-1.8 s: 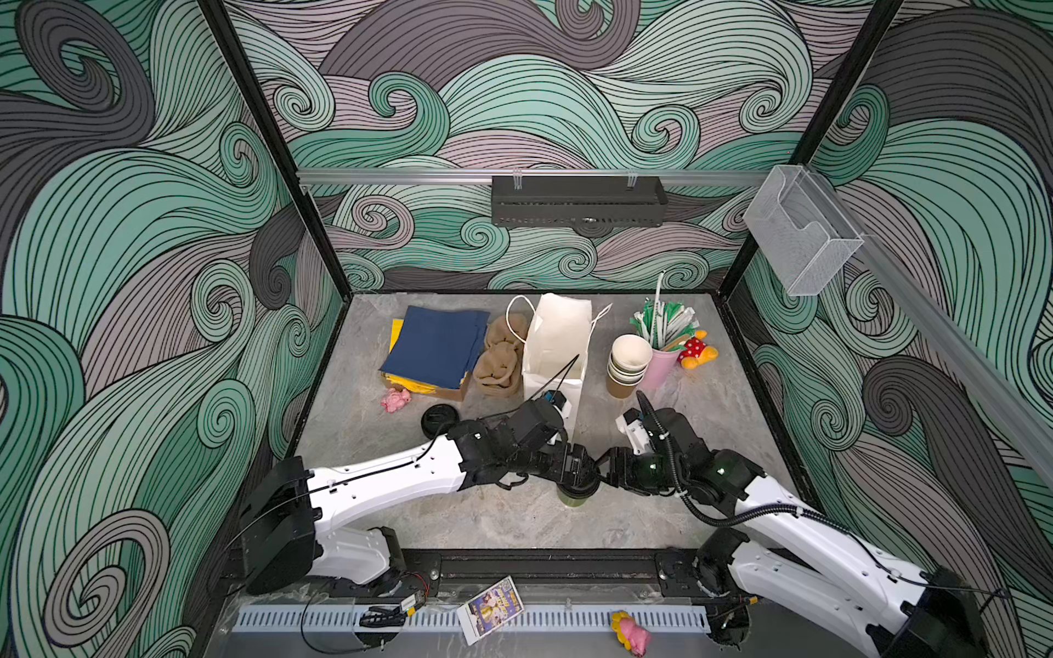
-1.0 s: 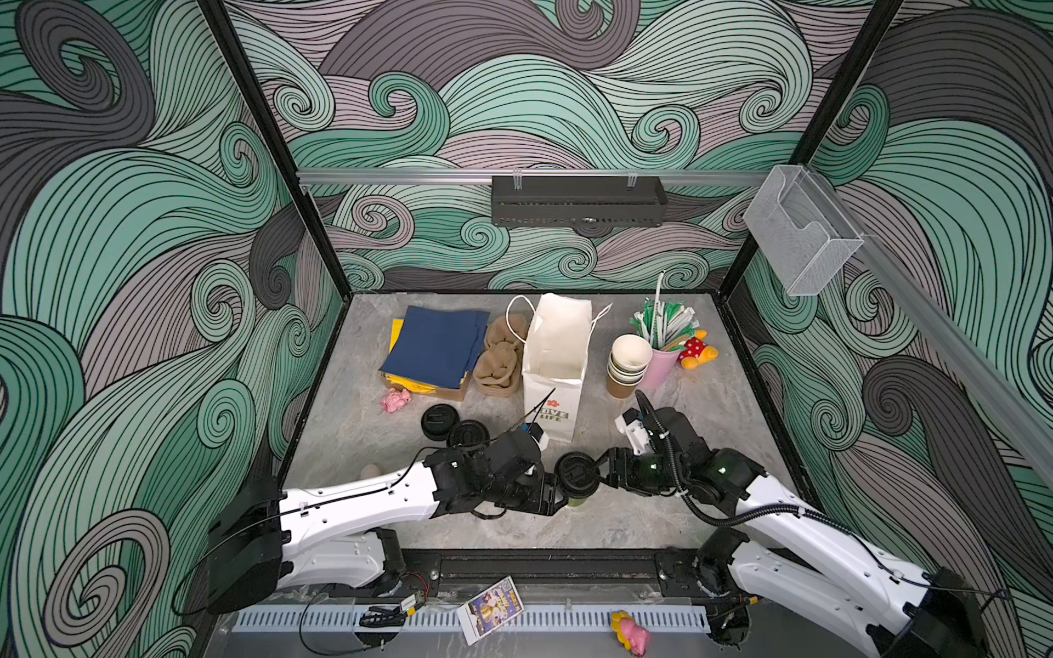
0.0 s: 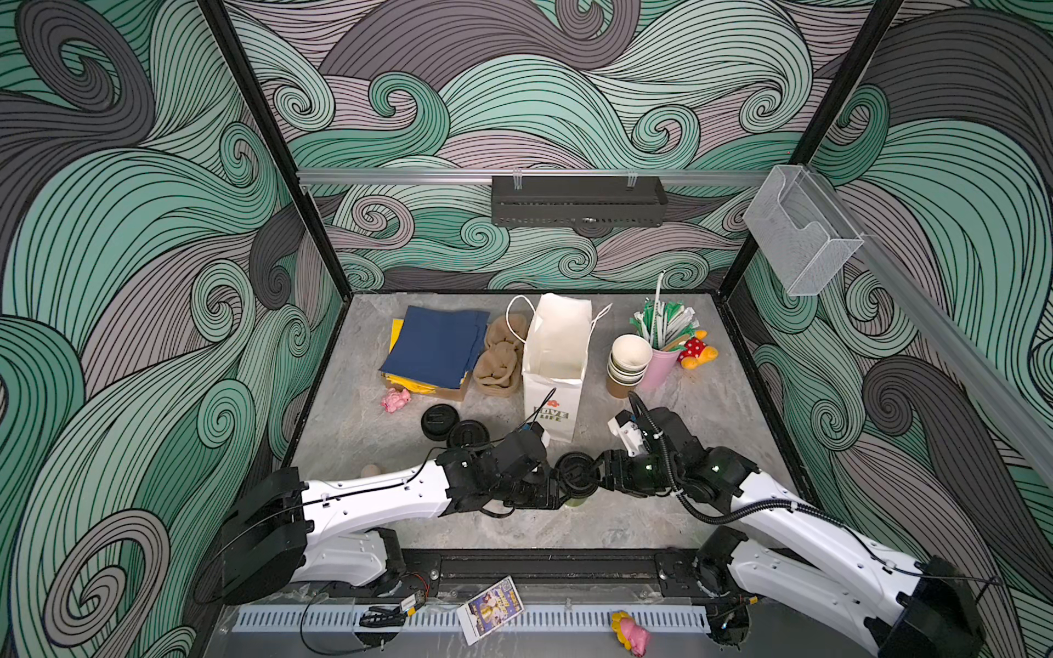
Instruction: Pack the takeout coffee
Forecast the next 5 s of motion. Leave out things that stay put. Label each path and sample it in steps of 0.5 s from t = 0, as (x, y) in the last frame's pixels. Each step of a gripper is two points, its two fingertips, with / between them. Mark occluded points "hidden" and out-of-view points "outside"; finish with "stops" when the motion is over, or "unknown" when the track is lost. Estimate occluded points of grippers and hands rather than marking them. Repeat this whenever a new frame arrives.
robot's left gripper: (549, 495)/(571, 495) (549, 493)/(569, 492) (551, 492)/(569, 492) (551, 491)/(572, 492) (548, 487)/(572, 491) (529, 462)/(554, 470) (435, 394)/(464, 388) (467, 343)/(485, 339) (487, 339)/(506, 336) (492, 348)/(509, 347) (496, 346)/(511, 344)
robot's right gripper: (582, 477)/(602, 482) (583, 479)/(602, 484) (583, 478)/(602, 483) (583, 478)/(602, 483) (582, 478)/(601, 483) (589, 469)/(610, 472) (628, 449)/(648, 453) stops

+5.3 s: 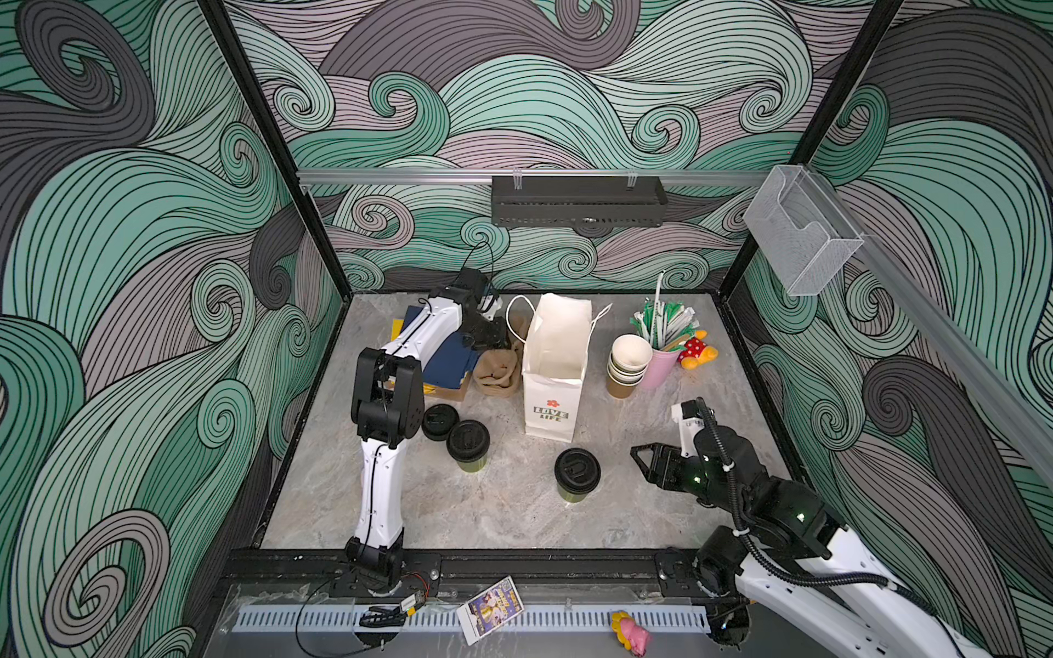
brown cardboard cup carrier: (502, 352) (502, 352) (502, 352) (502, 352) (498, 340) (484, 323) (454, 328) (467, 340) (524, 328) (557, 312) (564, 307)
robot's left gripper: (497, 348)/(511, 346) (498, 349)/(511, 348) (499, 349)/(510, 348) (499, 348)/(508, 348) (496, 335)/(505, 335) (480, 322)/(490, 322) (448, 325)/(459, 325) (456, 344)/(469, 347) (526, 326)/(539, 330) (553, 305)/(565, 308) (557, 303)/(569, 305)
robot's right gripper: (631, 451)/(652, 455) (631, 451)/(652, 455) (631, 451)/(652, 455) (632, 451)/(652, 455) (635, 452)/(655, 456) (637, 453)/(658, 457) (639, 451)/(661, 454) (631, 433)/(654, 434) (610, 366)/(636, 365) (603, 318)/(629, 321) (593, 312)/(612, 316)

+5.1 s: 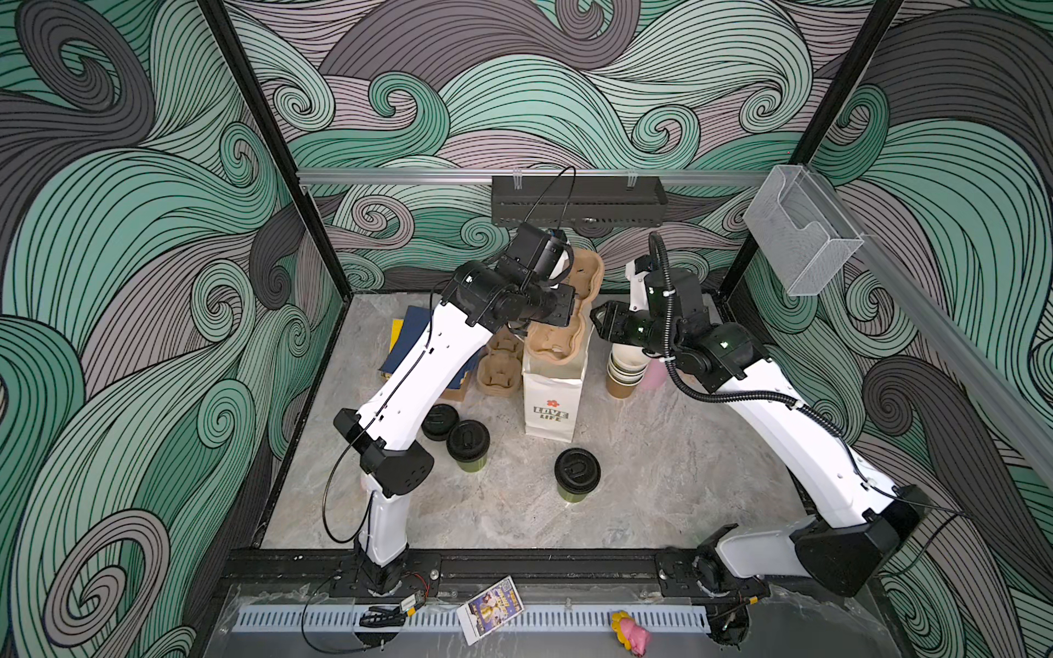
brown cardboard cup carrier: (564, 308) (561, 319) (559, 327) (561, 324) (562, 326) (559, 336) (550, 344) (545, 353) (545, 359) (541, 365) (541, 368)
white paper bag: (556, 367) (556, 367) (556, 367) (556, 367) (556, 367) (556, 367) (548, 375) (544, 381) (541, 387) stops
robot's left gripper: (557, 303)/(569, 306) (553, 316)/(566, 318) (552, 324)/(564, 326) (554, 317)/(566, 319) (557, 322)/(568, 323) (553, 332)/(565, 334) (544, 339)/(556, 341) (540, 349)/(551, 352) (544, 354)/(556, 357) (537, 362)/(548, 366) (538, 364)/(550, 367)
robot's right gripper: (592, 313)/(610, 316) (604, 318)/(610, 319) (598, 322)/(601, 323) (601, 339)/(610, 341) (607, 345)/(617, 346) (611, 354)/(623, 356) (618, 370)/(630, 372) (628, 378)/(640, 381) (636, 379)/(647, 382) stops

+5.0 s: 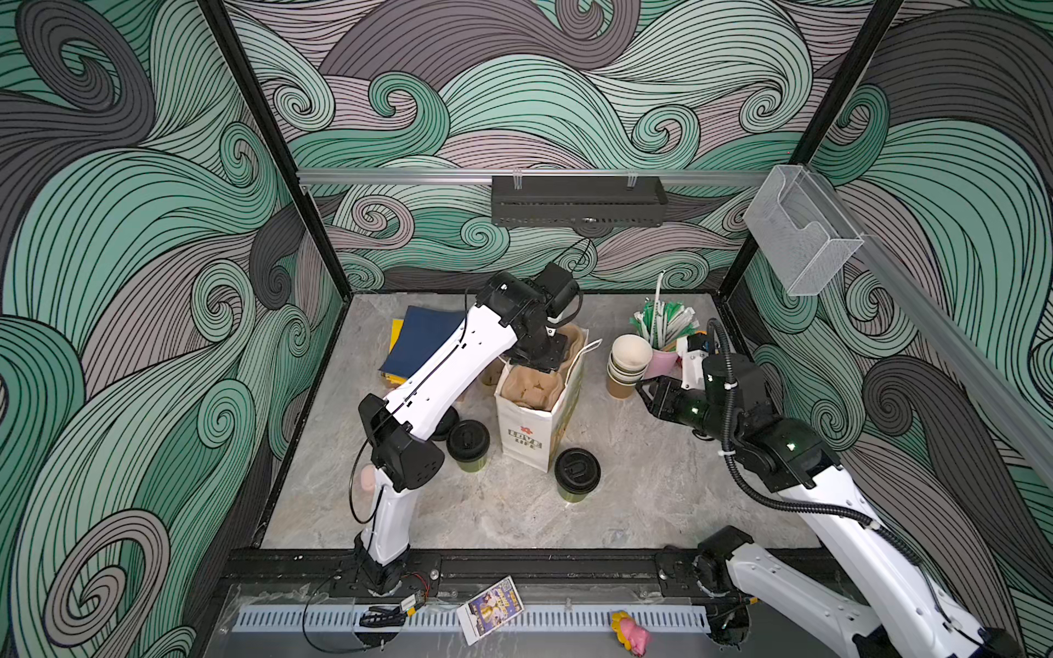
brown cardboard cup carrier: (541, 368) (536, 379) (533, 389) (534, 391) (537, 395) (539, 396) (541, 396) stops
robot's left gripper: (538, 364)/(550, 367) (531, 373)/(543, 377) (530, 384)/(541, 389) (531, 387)/(542, 392) (535, 391)/(545, 396) (539, 390)/(549, 395) (540, 389)/(550, 394) (541, 394)/(550, 399) (541, 392)/(555, 401) (535, 382)/(561, 398) (541, 345)/(575, 364)
robot's right gripper: (637, 384)/(649, 388) (638, 384)/(649, 387) (619, 374)/(637, 376) (619, 364)/(637, 364) (626, 377)/(645, 377) (631, 381)/(650, 382) (634, 386)/(653, 387) stops

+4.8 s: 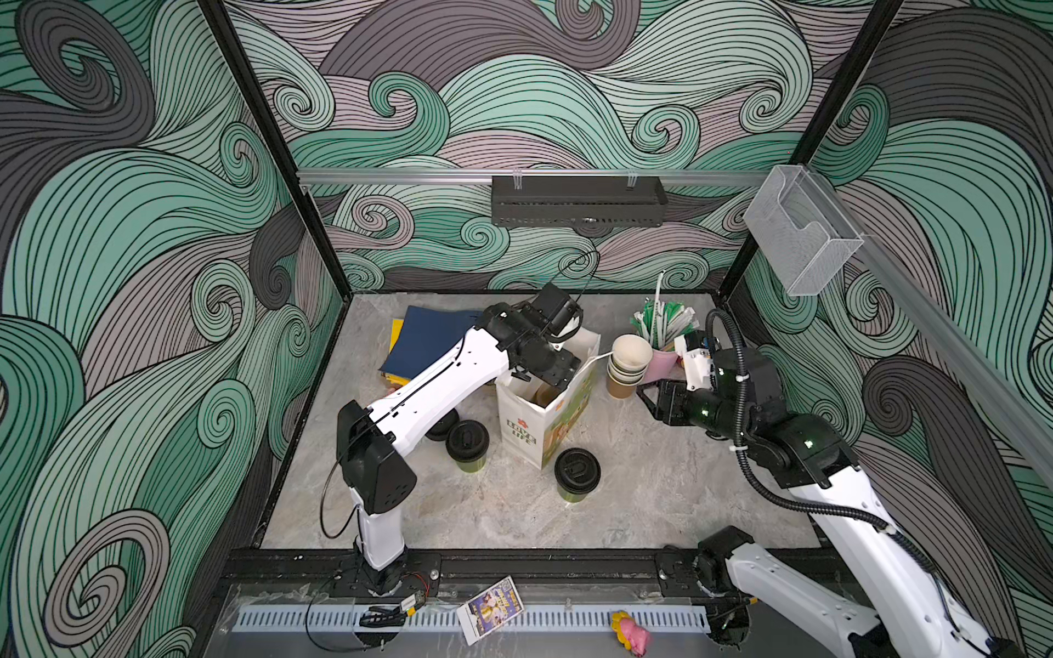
brown cardboard cup carrier: (548, 395) (549, 394) (549, 394) (551, 391) (556, 385) (563, 372) stops
white paper bag: (546, 395) (546, 394) (546, 392) (548, 390) (551, 385) (561, 375) (569, 371) stops
robot's left gripper: (539, 360)/(570, 378) (524, 312)/(564, 330) (463, 333)/(502, 334) (475, 320)/(510, 318) (481, 319)/(514, 315) (503, 316)/(523, 313) (520, 313)/(524, 312) (522, 316)/(535, 310) (501, 321)/(525, 312) (483, 332)/(509, 322) (483, 334)/(508, 323)
robot's right gripper: (638, 389)/(657, 390) (640, 388)/(660, 389) (578, 403)/(602, 396) (560, 370)/(579, 369) (578, 349)/(579, 350) (590, 335)/(590, 335) (605, 330)/(605, 330) (608, 341)/(640, 341) (584, 463)/(618, 442) (567, 480)/(608, 468) (563, 470)/(599, 463)

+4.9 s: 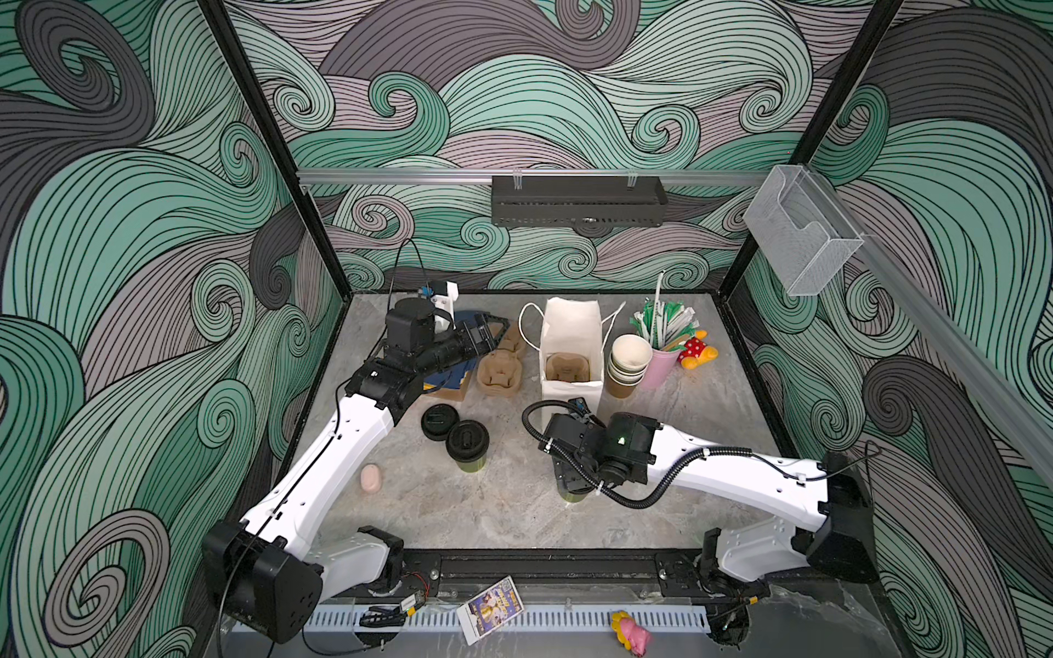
green coffee cup with black lid: (576, 475) (576, 475) (576, 475) (576, 475) (587, 474) (595, 437) (596, 385) (576, 342) (584, 358) (591, 373) (585, 378)
brown cardboard cup carrier: (569, 367) (569, 367) (569, 367) (569, 367) (569, 367) (569, 367) (570, 368) (571, 372) (572, 383) (574, 395) (571, 405)
white paper bag: (571, 370) (571, 370) (571, 370) (571, 370) (571, 370) (571, 370) (571, 370) (574, 372) (574, 381) (574, 390) (571, 398)
robot's left gripper: (483, 334)/(508, 323) (483, 334)/(508, 322) (482, 333)/(507, 322) (482, 333)/(507, 322) (482, 333)/(507, 322) (498, 326)/(524, 315) (521, 338)/(539, 331) (540, 345)/(541, 345) (547, 361)/(548, 360) (559, 383)/(560, 383) (544, 383)/(558, 375)
robot's right gripper: (562, 471)/(599, 464) (560, 468)/(595, 463) (558, 469)/(595, 464) (561, 470)/(594, 466) (570, 473)/(602, 468) (606, 448)/(637, 438) (599, 375)/(631, 366) (574, 339)/(606, 332) (581, 348)/(612, 338) (585, 371)/(614, 358) (575, 375)/(601, 362)

